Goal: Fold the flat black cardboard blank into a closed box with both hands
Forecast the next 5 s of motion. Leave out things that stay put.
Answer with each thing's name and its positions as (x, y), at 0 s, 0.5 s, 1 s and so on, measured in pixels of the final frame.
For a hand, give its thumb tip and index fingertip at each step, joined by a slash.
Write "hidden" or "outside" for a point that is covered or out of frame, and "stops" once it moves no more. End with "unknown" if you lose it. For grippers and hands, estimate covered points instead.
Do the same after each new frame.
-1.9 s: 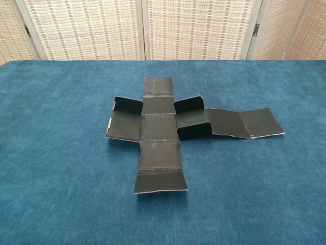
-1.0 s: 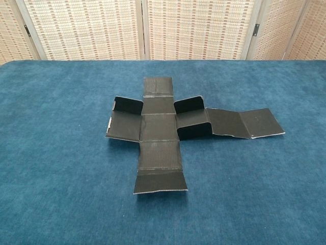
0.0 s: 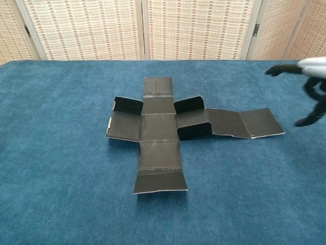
black cardboard box: (176, 130) (176, 130) (176, 130) (172, 132) (167, 138) (162, 145) (158, 146) (160, 149) (164, 153) (157, 154) (153, 153)
left robot hand: outside outside outside outside (22, 140)/(43, 91) (52, 142)/(71, 94) (85, 145)/(101, 95) (105, 140)/(119, 87) (116, 156)/(136, 102) (120, 163)/(138, 115) (125, 168)/(139, 126)
right robot hand: (295, 125)/(266, 73) (238, 137)/(219, 100) (229, 143)/(213, 107) (223, 138)/(209, 107) (219, 132)/(203, 99) (215, 134)/(197, 98) (211, 135)/(193, 99) (205, 132)/(180, 95) (196, 129)/(158, 99) (185, 125)/(141, 102) (174, 120)/(129, 103)

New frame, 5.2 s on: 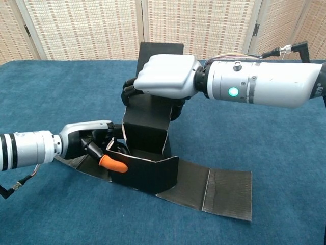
black cardboard box: (152, 151) (146, 145) (120, 103) (89, 56) (100, 59) (108, 67) (116, 77) (116, 88) (122, 114) (128, 132) (132, 141)
left robot hand: (127, 169)/(140, 131) (120, 162)/(132, 126) (98, 118)/(107, 96) (70, 57)/(81, 59) (81, 64)/(91, 61) (89, 78)/(99, 66) (99, 91)/(108, 69) (100, 102)/(111, 77) (110, 135)/(123, 99) (117, 159)/(132, 116) (121, 175)/(138, 128)
right robot hand: (170, 118)/(125, 104) (172, 112)/(124, 83) (208, 81)/(182, 44) (259, 54)/(293, 45) (202, 53)/(222, 25) (161, 44)/(157, 0) (147, 62)/(122, 4) (140, 85)/(112, 35) (149, 122)/(119, 89) (158, 145)/(130, 120) (166, 157)/(141, 137)

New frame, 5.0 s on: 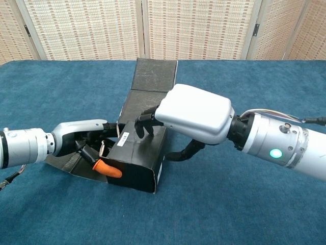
black cardboard box: (132, 141) (131, 144) (133, 146) (134, 146) (135, 148) (137, 150) (138, 151) (139, 149) (138, 149) (139, 148) (145, 144)
left robot hand: (121, 175)/(138, 128) (121, 178)/(139, 128) (122, 180)/(140, 129) (122, 181)/(141, 131) (122, 184)/(142, 132) (124, 186)/(144, 134) (127, 184)/(144, 135) (129, 182)/(145, 136) (129, 182)/(144, 136) (127, 180)/(142, 136) (127, 178)/(141, 132)
right robot hand: (166, 157)/(141, 137) (166, 160)/(139, 142) (163, 164)/(138, 148) (167, 169)/(141, 153) (171, 172)/(143, 156) (171, 175)/(143, 160) (174, 177)/(147, 164) (176, 180)/(152, 168) (174, 178)/(162, 168) (171, 174)/(164, 164) (179, 169)/(158, 155)

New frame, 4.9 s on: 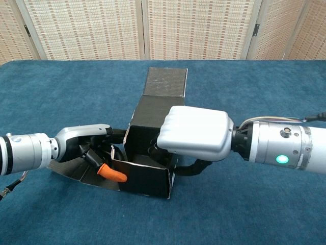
black cardboard box: (143, 145) (153, 141) (153, 141) (152, 141) (147, 141) (142, 136) (142, 108) (150, 68) (153, 59) (148, 74) (144, 88)
left robot hand: (126, 179)/(141, 134) (125, 172)/(139, 124) (115, 158)/(130, 107) (106, 140)/(120, 90) (102, 136)/(116, 89) (100, 136)/(113, 89) (92, 123)/(99, 93) (90, 126)/(96, 114) (98, 134)/(116, 109) (97, 90)/(114, 60) (103, 84)/(124, 50)
right robot hand: (174, 170)/(166, 162) (200, 164)/(144, 127) (224, 161)/(185, 101) (210, 186)/(203, 130) (166, 182)/(172, 131) (156, 174)/(167, 126) (151, 136)/(165, 103) (155, 88)/(172, 68) (162, 81)/(178, 62) (159, 100)/(175, 75) (155, 115)/(169, 85)

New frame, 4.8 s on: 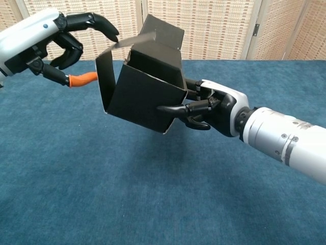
black cardboard box: (145, 82) (143, 97) (143, 107) (140, 118) (138, 126) (138, 125) (136, 119) (131, 122) stops
left robot hand: (98, 76)/(117, 41) (110, 95)/(133, 62) (111, 123)/(134, 102) (111, 144)/(132, 121) (111, 159)/(129, 135) (111, 157)/(130, 133) (106, 140)/(135, 109) (97, 117)/(126, 74) (89, 121)/(111, 69) (85, 145)/(104, 97) (99, 159)/(116, 113)
right robot hand: (157, 108)/(172, 81) (152, 126)/(164, 90) (154, 137)/(163, 101) (152, 150)/(159, 111) (151, 160)/(157, 119) (151, 159)/(157, 118) (147, 152)/(155, 113) (142, 160)/(150, 117) (154, 161)/(160, 110) (175, 131)/(177, 73) (191, 93)/(193, 31)

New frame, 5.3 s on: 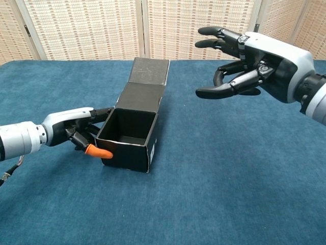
black cardboard box: (132, 123) (135, 121) (131, 112) (131, 111) (122, 132) (121, 143) (119, 144) (122, 146) (135, 140) (142, 133) (142, 131)
left robot hand: (112, 156)/(124, 111) (119, 154)/(127, 114) (114, 145)/(121, 105) (114, 147)/(122, 102) (110, 155)/(118, 112) (99, 162)/(113, 116) (75, 160)/(96, 108) (49, 145)/(72, 95) (46, 139)/(69, 89) (48, 138)/(71, 88) (49, 138)/(72, 88)
right robot hand: (196, 92)/(199, 31) (207, 114)/(211, 68) (187, 108)/(198, 76) (135, 74)/(146, 51) (110, 89)/(121, 54) (118, 129)/(114, 75) (117, 139)/(109, 82) (121, 152)/(105, 98) (140, 152)/(121, 109) (148, 146)/(132, 115) (148, 144)/(136, 119)

